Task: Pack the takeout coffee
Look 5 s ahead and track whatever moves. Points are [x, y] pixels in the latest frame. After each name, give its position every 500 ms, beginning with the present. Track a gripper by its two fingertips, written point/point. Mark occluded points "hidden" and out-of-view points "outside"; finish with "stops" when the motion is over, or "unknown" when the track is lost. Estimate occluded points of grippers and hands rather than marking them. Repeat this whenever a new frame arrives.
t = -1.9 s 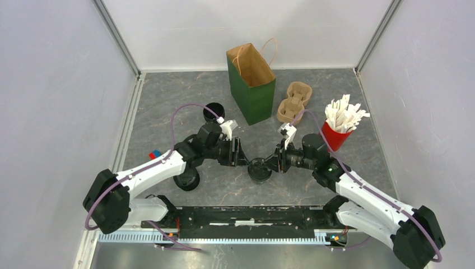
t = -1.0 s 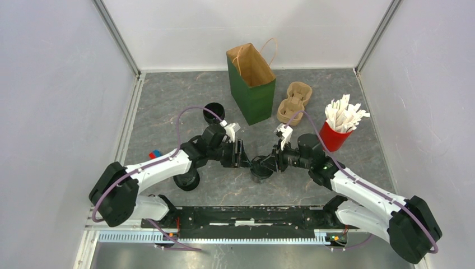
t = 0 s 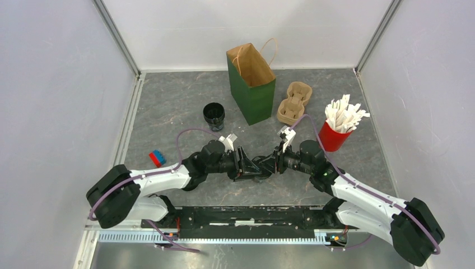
robot's left gripper: [254, 176]/[261, 172] [255, 178]/[261, 174] [256, 178]/[260, 175] [255, 177]/[259, 174] [248, 171]/[253, 168] [242, 168]/[250, 165] [238, 163]/[248, 161] [242, 159]/[251, 159] [243, 162]/[251, 162] [246, 161]/[253, 161] [248, 159]/[255, 160]
robot's right gripper: [259, 164]/[262, 161] [258, 164]/[261, 161] [258, 165]/[261, 162] [258, 164]/[261, 161] [258, 164]/[261, 161] [257, 165]/[260, 162] [255, 161]/[258, 157] [259, 153]/[265, 148] [263, 156]/[268, 152] stops

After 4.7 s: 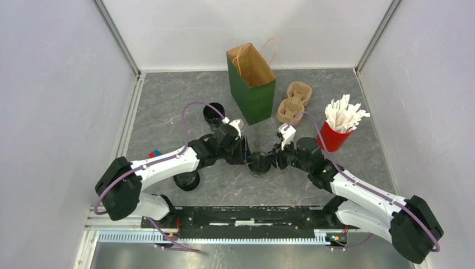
robot's left gripper: [247, 161]/[253, 160] [250, 158]/[257, 159] [252, 158]/[258, 160] [253, 159]/[258, 160] [254, 159]/[259, 160] [255, 162]/[260, 162] [255, 163]/[260, 162] [249, 163]/[257, 161] [249, 168]/[256, 167] [253, 169]/[259, 168] [254, 167]/[261, 165]

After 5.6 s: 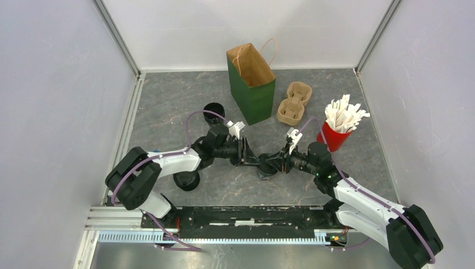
robot's left gripper: [256, 163]/[260, 162] [254, 162]/[257, 162] [255, 166]/[258, 166] [257, 171]/[261, 170] [247, 166]/[253, 164] [251, 170]/[257, 168] [254, 168]/[260, 167] [255, 166]/[260, 165] [257, 163]/[259, 163] [253, 163]/[257, 162] [246, 148]/[256, 146]

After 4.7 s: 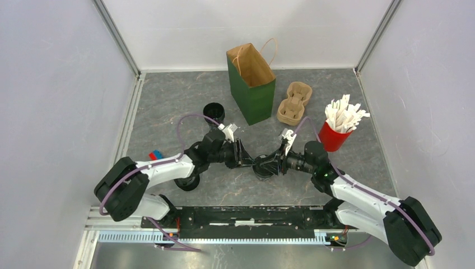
black lidded coffee cup: [263, 167] [263, 167] [263, 168] [263, 168] [263, 167] [263, 168] [263, 168] [264, 166] [269, 156] [278, 148] [287, 147]
robot's left gripper: [251, 164]/[256, 162] [238, 138]/[250, 137] [205, 136]/[224, 139] [198, 143]/[218, 148] stops
robot's right gripper: [260, 165]/[263, 160] [260, 163]/[269, 152] [257, 168]/[271, 152] [257, 170]/[271, 154] [255, 167]/[269, 151] [256, 170]/[269, 153] [257, 172]/[270, 156] [257, 171]/[270, 155] [263, 158]/[278, 145] [272, 143]/[288, 135] [281, 140]/[298, 134]

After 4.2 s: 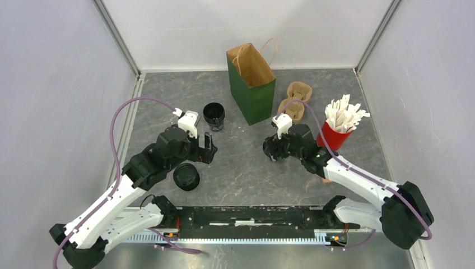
black lidded coffee cup: [273, 149] [282, 147] [292, 146] [300, 145] [305, 145] [308, 146] [301, 149] [301, 149] [298, 148] [295, 154] [295, 155]
robot's left gripper: [195, 142]/[215, 147] [195, 142]/[215, 148] [195, 142]/[216, 148] [195, 142]/[216, 148] [196, 143]/[216, 148] [195, 142]/[216, 148] [195, 142]/[215, 148] [195, 142]/[215, 148] [203, 145]/[222, 151] [250, 145]/[263, 145] [275, 146]/[286, 145]
robot's right gripper: [266, 150]/[282, 140] [278, 139]/[294, 133] [284, 144]/[301, 137] [295, 142]/[313, 139] [299, 147]/[319, 143] [299, 145]/[319, 141] [292, 150]/[310, 147] [293, 148]/[311, 146] [290, 148]/[307, 145] [287, 155]/[303, 151] [287, 156]/[303, 152]

